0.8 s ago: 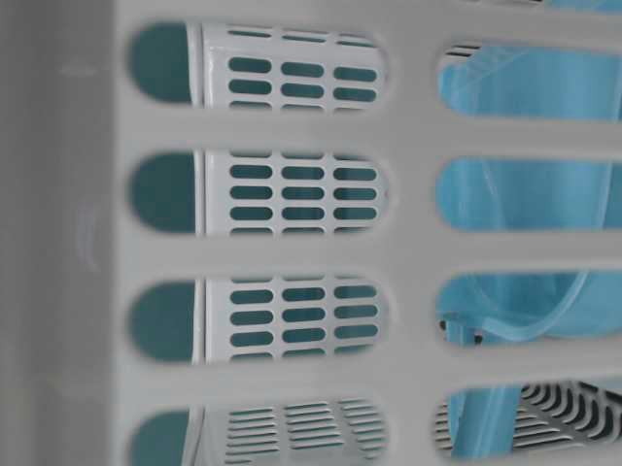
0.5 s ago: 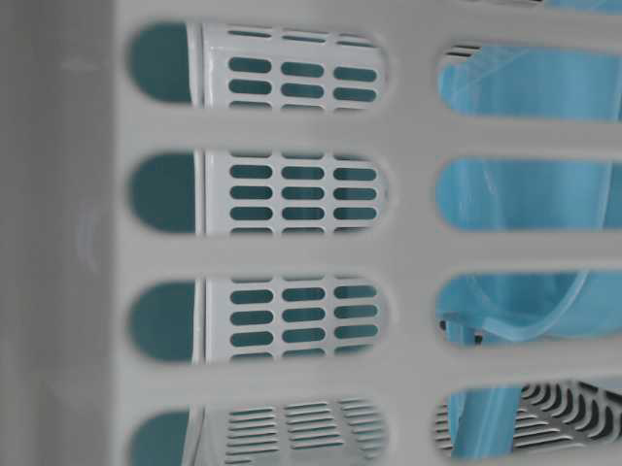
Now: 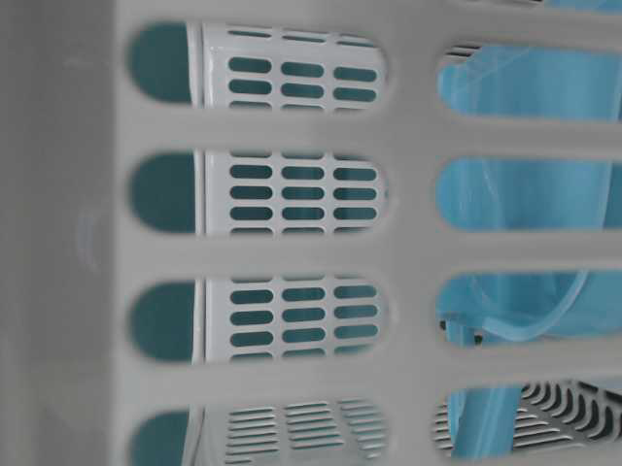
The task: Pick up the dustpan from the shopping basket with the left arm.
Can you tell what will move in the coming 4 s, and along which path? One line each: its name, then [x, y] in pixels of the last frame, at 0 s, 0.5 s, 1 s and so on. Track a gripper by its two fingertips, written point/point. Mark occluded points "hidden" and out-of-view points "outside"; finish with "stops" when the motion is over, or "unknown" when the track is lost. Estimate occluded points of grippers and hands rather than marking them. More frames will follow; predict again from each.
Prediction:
blue dustpan: [540, 189] [540, 189] [540, 189] [543, 189] [369, 165] [121, 131] hidden hidden hidden
left gripper: outside [246, 342]/[234, 377] [386, 338]/[386, 419] [474, 344]/[522, 402] [373, 330]/[401, 371] [185, 309]/[163, 335] outside outside outside

